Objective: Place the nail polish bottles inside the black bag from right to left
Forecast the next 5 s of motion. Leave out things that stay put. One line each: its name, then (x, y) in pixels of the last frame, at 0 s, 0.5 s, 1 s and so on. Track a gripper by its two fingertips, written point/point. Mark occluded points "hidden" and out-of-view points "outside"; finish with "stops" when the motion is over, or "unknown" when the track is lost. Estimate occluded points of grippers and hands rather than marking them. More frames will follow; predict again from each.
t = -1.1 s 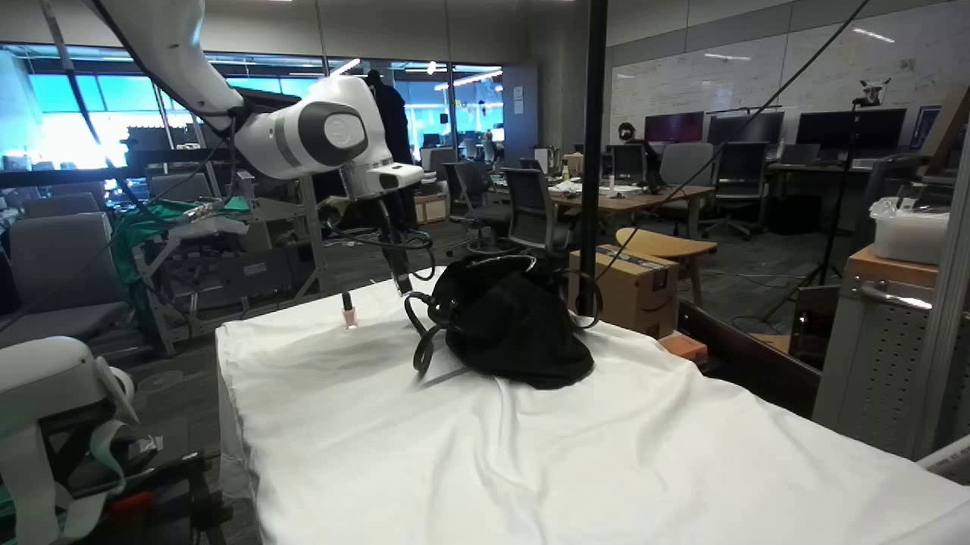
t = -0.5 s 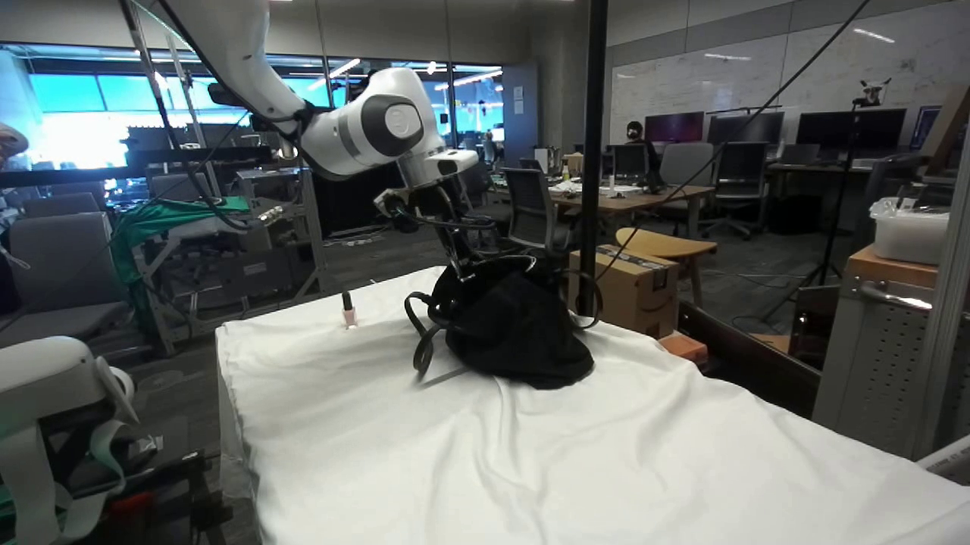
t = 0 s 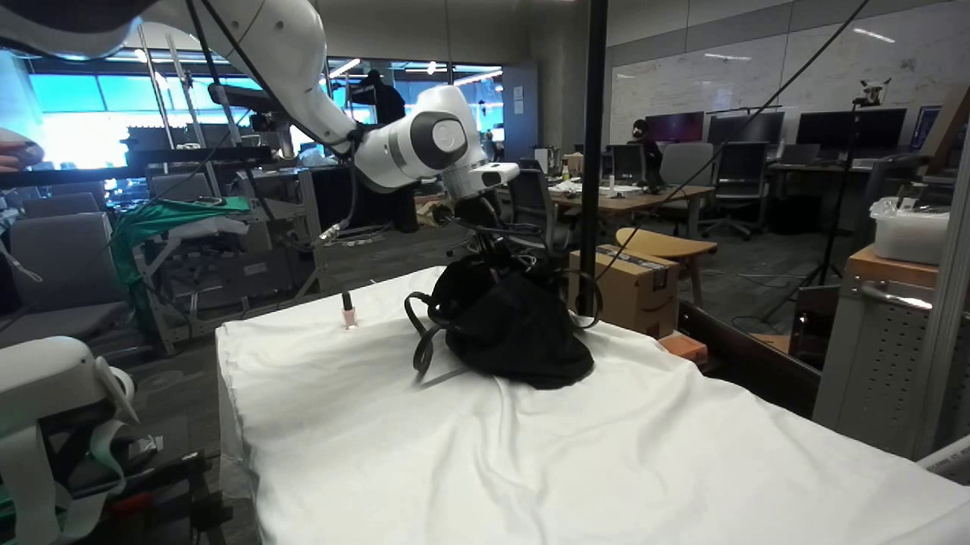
gripper: (509, 285)/(501, 280) (525, 283)/(508, 276) (517, 280)/(498, 272) (461, 276)/(447, 268) (391, 278)/(383, 271) (364, 288)/(357, 280) (356, 298)/(348, 288) (353, 308)/(346, 297) (351, 322)/(344, 309) (350, 327)/(342, 312) (350, 328)/(344, 318)

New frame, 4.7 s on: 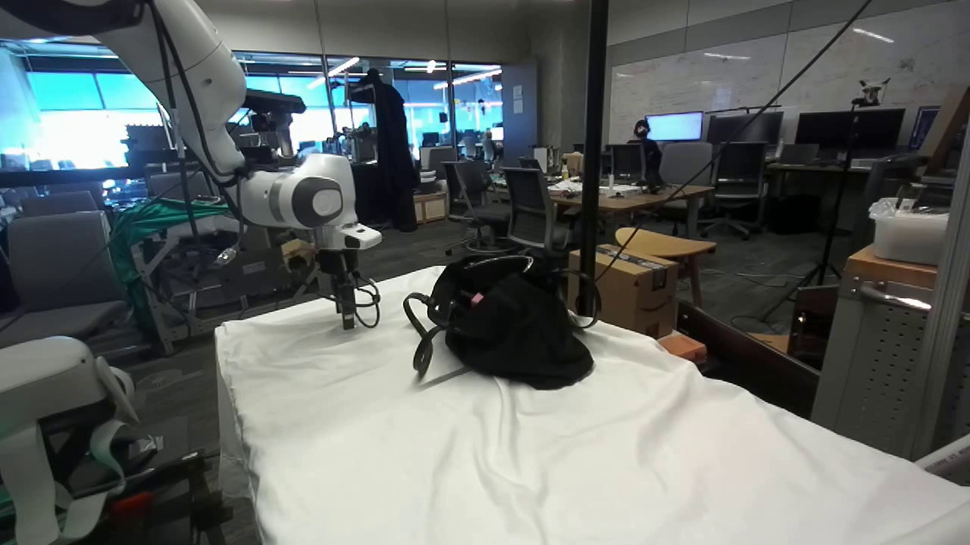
pale pink nail polish bottle with black cap: (349, 310) (348, 310) (351, 306) (361, 296) (396, 268) (444, 255) (485, 252) (508, 262) hidden hidden hidden
gripper: (350, 327)/(342, 312) (349, 328)/(345, 320) (350, 328)/(346, 321) (364, 312)/(360, 306) (400, 283)/(396, 278) (450, 268)/(445, 262) (493, 268)/(486, 262) (521, 281)/(511, 274) (525, 282)/(506, 270) (469, 276)/(446, 263) (380, 267)/(360, 250)

